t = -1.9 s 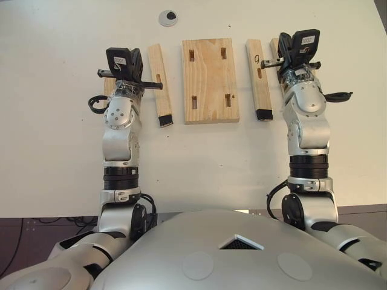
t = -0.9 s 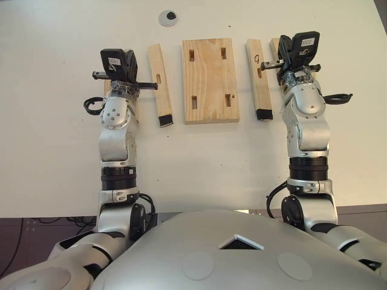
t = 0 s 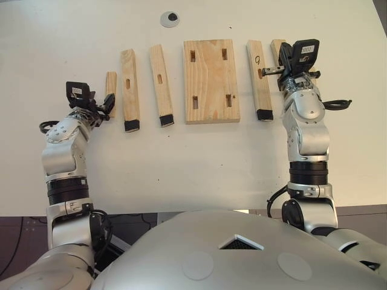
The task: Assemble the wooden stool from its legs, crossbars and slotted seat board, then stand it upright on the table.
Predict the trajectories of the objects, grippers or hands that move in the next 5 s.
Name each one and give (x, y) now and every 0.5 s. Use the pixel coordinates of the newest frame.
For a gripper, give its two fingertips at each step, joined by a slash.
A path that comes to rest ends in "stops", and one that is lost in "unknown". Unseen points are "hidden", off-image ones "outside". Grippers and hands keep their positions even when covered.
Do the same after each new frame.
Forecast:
short wooden crossbar: (111, 94) (108, 94) (104, 56) (117, 7) (194, 10) (212, 9) (230, 8) (308, 41) (314, 44) (314, 45) (309, 45)
left gripper: (91, 92)/(112, 94) (96, 97)/(112, 99) (95, 57)/(110, 57) (110, 2)/(126, 3) (182, 10)/(198, 19) (185, 16)/(204, 29) (188, 22)/(209, 40) (175, 46)/(195, 58) (173, 46)/(193, 58) (172, 47)/(192, 58) (169, 44)/(190, 55)
right gripper: (282, 43)/(288, 43) (282, 43)/(288, 43) (273, 32)/(279, 33) (252, 14)/(262, 14) (226, 0)/(243, 0) (235, 0)/(250, 0) (245, 0)/(257, 0) (320, 20)/(331, 23) (327, 24)/(338, 27) (326, 25)/(338, 28) (322, 25)/(334, 29)

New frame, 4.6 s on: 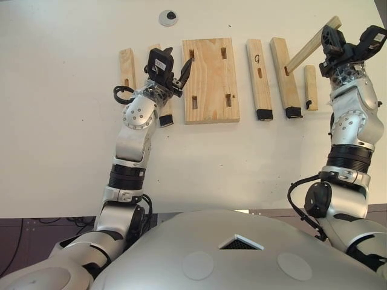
short wooden crossbar: (313, 45) (308, 45) (304, 50) (296, 53) (294, 53) (288, 54) (285, 55) (286, 54) (288, 53) hidden hidden
wooden leg with black tip: (285, 77) (284, 77) (280, 79) (278, 80) (278, 80) (272, 80) (271, 81) (273, 80) (275, 52) (257, 3) (238, 7)
wooden leg marked 9: (259, 80) (259, 80) (259, 80) (258, 80) (258, 80) (253, 82) stops
left gripper: (172, 48)/(192, 59) (169, 43)/(189, 54) (168, 43)/(189, 53) (169, 43)/(190, 52) (168, 42)/(190, 51) (167, 43)/(187, 51) (164, 43)/(185, 50) (159, 40)/(181, 46) (154, 36)/(177, 40) outside outside
right gripper: (325, 25)/(337, 28) (322, 25)/(333, 29) (316, 33)/(328, 37) (302, 40)/(315, 42) (297, 40)/(311, 41) (279, 70)/(290, 68) (270, 84)/(283, 79) (268, 90)/(284, 82) (268, 60)/(285, 56) (246, 0)/(263, 0) (236, 33)/(253, 6)

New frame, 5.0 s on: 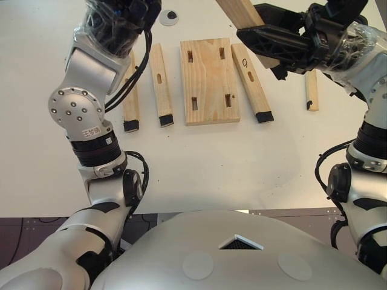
short wooden crossbar: hidden hidden hidden (214, 48) (209, 51) (212, 67) (223, 75) stops
wooden leg with black tip: (238, 7) (167, 11) (168, 36) (168, 52) (163, 53) (167, 63) (180, 68) (185, 66) (181, 66) stops
slotted wooden seat board: (209, 82) (209, 82) (209, 82) (209, 82) (208, 82) (208, 83) (213, 81) (217, 77) stops
left gripper: outside outside outside (161, 14)/(176, 29) (156, 18)/(170, 34) (165, 34)/(177, 54) (182, 43)/(192, 67) (160, 51)/(174, 70) (112, 77)/(133, 83) (112, 94)/(130, 94) outside
right gripper: (236, 33)/(253, 6) (235, 83)/(253, 60) (256, 73)/(280, 59) (268, 67)/(296, 58) (267, 67)/(296, 58) (266, 68)/(294, 59) (267, 65)/(296, 56) (278, 51)/(307, 48) (294, 35)/(323, 40) (296, 37)/(325, 43) outside

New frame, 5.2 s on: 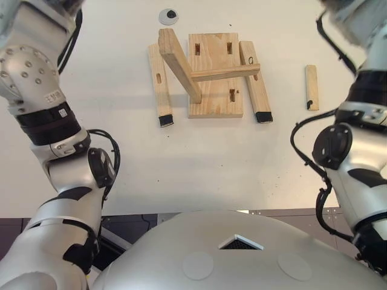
short wooden crossbar: (225, 73) (225, 73) (225, 73) (225, 73) (225, 73) (225, 73) (212, 64) (205, 58) (203, 56) (203, 56) (199, 57)
wooden leg with black tip: (181, 66) (181, 66) (181, 66) (181, 66) (180, 66) (180, 66) (167, 60) (161, 58) (161, 60) (162, 61) (157, 62)
wooden leg with black tip: hidden hidden (210, 5) (212, 5) (260, 28) (277, 45) (259, 45) (245, 39) (240, 35) (239, 36) (237, 36)
slotted wooden seat board: (215, 76) (215, 76) (215, 76) (215, 76) (215, 76) (215, 76) (204, 70) (194, 66) (189, 66) (189, 67) (186, 67)
left gripper: outside outside (218, 0)/(232, 0) outside outside outside outside (160, 0)/(187, 0) (147, 13)/(174, 11) (158, 30)/(173, 33) outside
right gripper: outside outside outside outside (301, 0)/(308, 0) (291, 9)/(295, 0) (258, 28)/(262, 7) (244, 33)/(246, 8) (242, 33)/(240, 8) (243, 38)/(239, 14) (240, 40)/(235, 16)

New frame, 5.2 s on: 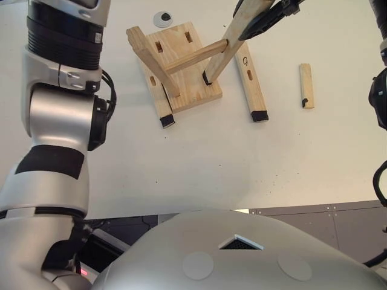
short wooden crossbar: (197, 57) (197, 57) (197, 58) (197, 58) (197, 53) (197, 51) (193, 56) (190, 60) (196, 52) (203, 44) (193, 45)
short wooden crossbar with black mark: (307, 86) (307, 86) (306, 88) (306, 88) (309, 88) (311, 88) (311, 88) (311, 88) (311, 88) (311, 88) (321, 94)
wooden leg with black tip: (154, 62) (154, 62) (155, 62) (155, 60) (155, 56) (155, 54) (152, 44) (148, 30) (155, 31) (163, 33) (162, 49)
wooden leg with black tip: (235, 35) (235, 35) (234, 37) (233, 37) (233, 33) (233, 31) (231, 47) (230, 66) (236, 51) (242, 37) (219, 30)
wooden leg with black tip: (155, 87) (155, 87) (157, 87) (156, 88) (152, 88) (150, 88) (147, 89) (143, 91) stops
wooden leg marked 9: (250, 81) (250, 81) (250, 82) (251, 82) (253, 82) (255, 82) (255, 82) (255, 82) (255, 82) (255, 82) (273, 94)
slotted wooden seat board: (184, 67) (184, 67) (185, 68) (185, 67) (185, 64) (186, 63) (190, 64) (194, 64) (198, 60) (202, 55) (207, 72)
left gripper: outside (197, 39)/(201, 59) (201, 43)/(206, 62) (203, 45)/(209, 64) outside outside (138, 52)/(144, 51) (140, 46)/(146, 46) (147, 53)/(153, 53) (153, 59)/(159, 59) (156, 49)/(162, 49)
right gripper: (238, 40)/(233, 16) (237, 40)/(232, 17) (235, 42)/(231, 20) (238, 35)/(235, 17) (248, 13)/(249, 6) (246, 15)/(251, 13) (226, 60)/(233, 54) (214, 91)/(218, 86) outside outside outside

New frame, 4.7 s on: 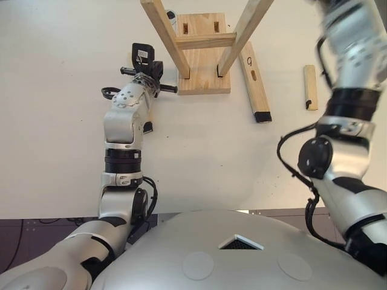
short wooden crossbar: (206, 41) (185, 48) (175, 51) (176, 53) (188, 30) (200, 19) (211, 13) stops
short wooden crossbar with black mark: (311, 88) (328, 99) (338, 104) (337, 105) (337, 105) (337, 105) (337, 105) (337, 105) (342, 105) hidden (341, 102)
wooden leg with black tip: (166, 33) (159, 60) (152, 70) (153, 71) (159, 38) (170, 25) (181, 18) (182, 20) (184, 21) (183, 19) (181, 18)
wooden leg with black tip: (245, 31) (201, 28) (185, 26) (186, 27) (214, 24) (229, 20) (238, 16) stops
wooden leg marked 9: (255, 82) (286, 103) (298, 112) stops
slotted wooden seat board: (203, 54) (210, 85) (212, 99) (213, 101) (202, 98) (205, 92) (211, 86) stops
left gripper: (155, 62)/(161, 62) (157, 40)/(163, 41) (149, 66)/(152, 69) (180, 111)/(181, 115) (172, 96)/(174, 100) (166, 74)/(170, 76) (163, 53)/(169, 54) (162, 55)/(167, 57) (160, 56)/(166, 57) (161, 36)/(167, 37) (161, 34)/(167, 36)
right gripper: outside (179, 80)/(181, 76) (224, 58)/(227, 54) (240, 72)/(242, 68) (229, 94)/(231, 91) (272, 87)/(282, 86) (328, 74)/(349, 76) (329, 98)/(348, 99) (337, 109)/(348, 110) (349, 64)/(356, 65) (346, 96)/(363, 98)

